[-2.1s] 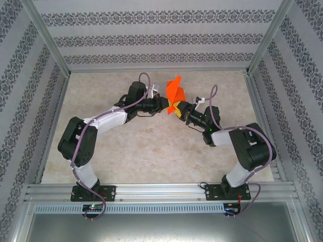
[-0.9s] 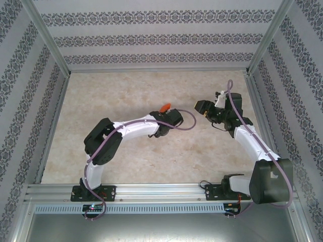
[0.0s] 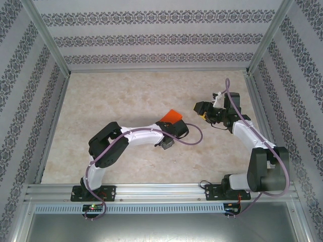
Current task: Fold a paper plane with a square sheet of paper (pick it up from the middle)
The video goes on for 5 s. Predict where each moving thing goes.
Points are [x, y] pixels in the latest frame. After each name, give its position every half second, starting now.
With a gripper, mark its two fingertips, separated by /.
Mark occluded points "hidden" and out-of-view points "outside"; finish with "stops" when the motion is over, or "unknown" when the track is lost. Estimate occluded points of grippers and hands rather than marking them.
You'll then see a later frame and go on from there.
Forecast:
robot's left gripper: [162, 134]/[166, 141] [164, 131]/[171, 139] [141, 123]/[149, 124] [143, 124]/[150, 123] [146, 124]/[153, 123] [156, 127]/[163, 125] [161, 130]/[166, 129] [165, 130]/[166, 130] stops
robot's right gripper: [193, 108]/[197, 113] [180, 113]/[183, 115] [161, 123]/[162, 124] [163, 131]/[163, 131] [168, 138]/[168, 138] [168, 138]/[168, 138] [169, 138]/[169, 138] [170, 138]/[170, 138] [171, 136]/[172, 137] [174, 136]/[175, 136] [175, 136]/[175, 136]

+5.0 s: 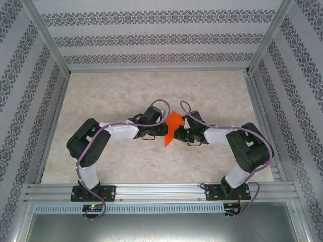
robot's left gripper: [165, 130]/[167, 131] [166, 129]/[168, 129] [165, 129]/[166, 129] [168, 131]/[169, 131] [173, 132]/[173, 133] stops
robot's right gripper: [175, 136]/[175, 136] [175, 136]/[175, 136] [175, 136]/[175, 136] [175, 136]/[175, 136] [175, 136]/[175, 136] [175, 136]/[175, 136] [175, 135]/[176, 135] [178, 133]/[179, 133] [176, 129]/[177, 130] stops

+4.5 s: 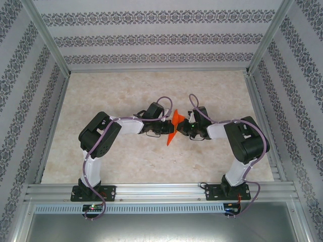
robot's left gripper: [174, 131]/[174, 131] [174, 131]/[174, 131] [173, 131]/[174, 131] [173, 131]/[174, 131] [172, 131]/[173, 131] [170, 123]/[171, 123] [168, 122]/[169, 122] [164, 126]/[167, 126] [165, 129]/[165, 129] stops

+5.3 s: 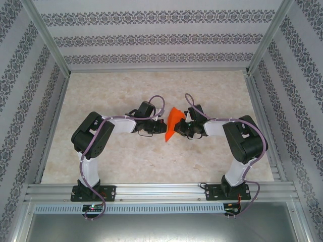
robot's left gripper: [167, 130]/[167, 130] [169, 131]/[170, 131] [171, 132]/[171, 132] [172, 132]/[172, 132] [172, 132]/[172, 132] [172, 132]/[173, 132] [172, 133]/[174, 133] [173, 133]/[173, 133] [172, 133]/[173, 133] [171, 134]/[172, 134] [170, 137]/[170, 137]
robot's right gripper: [174, 130]/[175, 131] [175, 130]/[175, 130] [174, 130]/[174, 130] [174, 130]/[174, 130] [174, 130]/[174, 130] [178, 125]/[178, 126] [180, 121]/[180, 121] [176, 124]/[176, 125] stops

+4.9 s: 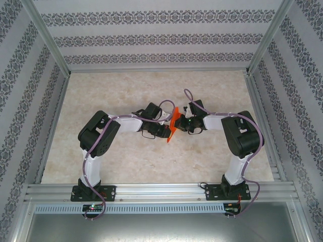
robot's left gripper: [170, 136]/[170, 136] [170, 138]/[170, 138] [169, 142]/[169, 142] [167, 147]/[168, 147] [169, 139]/[169, 139] [170, 137]/[171, 137] [170, 137]/[170, 137] [169, 137]/[170, 137] [169, 137]/[169, 137] [168, 135]/[168, 136] [168, 131]/[168, 131]
robot's right gripper: [175, 127]/[176, 127] [175, 127]/[175, 127] [175, 127]/[175, 127] [174, 127]/[175, 127] [174, 127]/[175, 127] [174, 127]/[174, 127] [175, 128]/[175, 128] [171, 120]/[171, 120] [169, 124]/[169, 124] stops

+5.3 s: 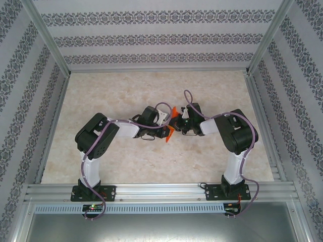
robot's left gripper: [170, 133]/[170, 133] [170, 133]/[170, 133] [168, 134]/[168, 134] [168, 134]/[168, 134] [168, 134]/[168, 134] [168, 134]/[168, 134] [168, 134]/[168, 134] [167, 134]/[168, 134] [167, 134]/[168, 134] [167, 134]/[168, 134] [163, 135]/[167, 137]
robot's right gripper: [169, 124]/[169, 124] [171, 123]/[171, 123] [173, 116]/[173, 116] [171, 114]/[171, 114] [167, 125]/[167, 126] [167, 124]/[167, 124] [167, 119]/[167, 119] [171, 108]/[171, 108] [176, 102]/[176, 103] [176, 107]/[177, 107] [178, 121]/[183, 124]

